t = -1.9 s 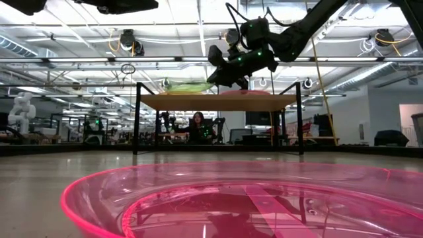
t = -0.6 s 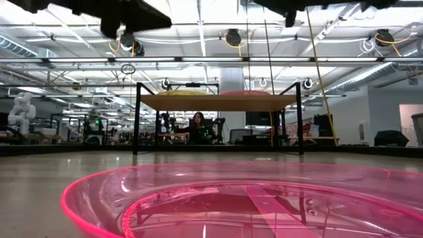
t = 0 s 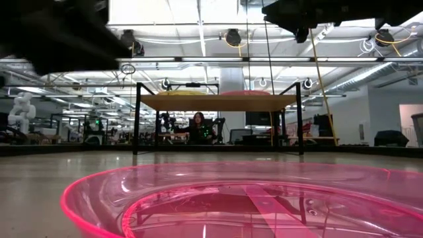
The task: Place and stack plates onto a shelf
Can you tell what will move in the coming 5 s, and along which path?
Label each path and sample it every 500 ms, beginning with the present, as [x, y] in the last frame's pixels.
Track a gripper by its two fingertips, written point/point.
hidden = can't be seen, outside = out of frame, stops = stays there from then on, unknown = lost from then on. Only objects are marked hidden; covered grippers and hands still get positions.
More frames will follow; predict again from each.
translucent pink plate: [261, 204] [261, 204] [261, 204] [261, 204] [265, 200] [272, 173] [225, 101] [194, 67] [190, 81] [187, 82] [187, 86]
robot's left gripper: [135, 54]/[123, 65] [119, 101]/[92, 133] [106, 155]/[64, 194] [112, 180]/[66, 212] [150, 170]/[113, 198] [145, 182]/[142, 184] [153, 115]/[152, 115] [164, 64]/[164, 64] [166, 86]/[166, 86] [176, 82]/[176, 83] [176, 83]/[175, 84]

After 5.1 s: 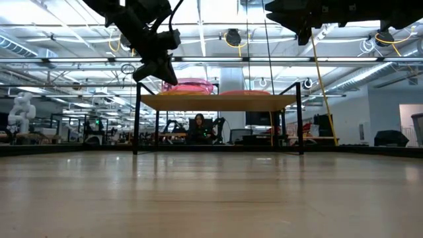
robot's left gripper: [176, 83]/[175, 84] [172, 86]/[171, 87] [171, 87]/[170, 88] [172, 85]/[170, 89] [170, 74]/[168, 78] [158, 23]/[157, 23] [119, 7]/[116, 4] [93, 28]/[88, 24] [105, 37]/[101, 34] [104, 43]/[99, 39] [104, 43]/[99, 39]
robot's right gripper: [266, 8]/[266, 15] [266, 7]/[266, 15] [266, 7]/[266, 15] [266, 7]/[266, 15] [266, 8]/[266, 15] [280, 10]/[279, 16] [318, 12]/[315, 18] [337, 11]/[333, 17] [329, 42]/[326, 46] [322, 67]/[319, 70] [322, 70]/[320, 73]

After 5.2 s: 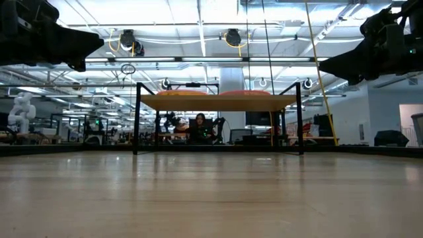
robot's right gripper: [321, 67]/[319, 70] [322, 68]/[319, 71] [325, 44]/[323, 49] [321, 51]/[320, 55] [319, 55]/[320, 58] stops

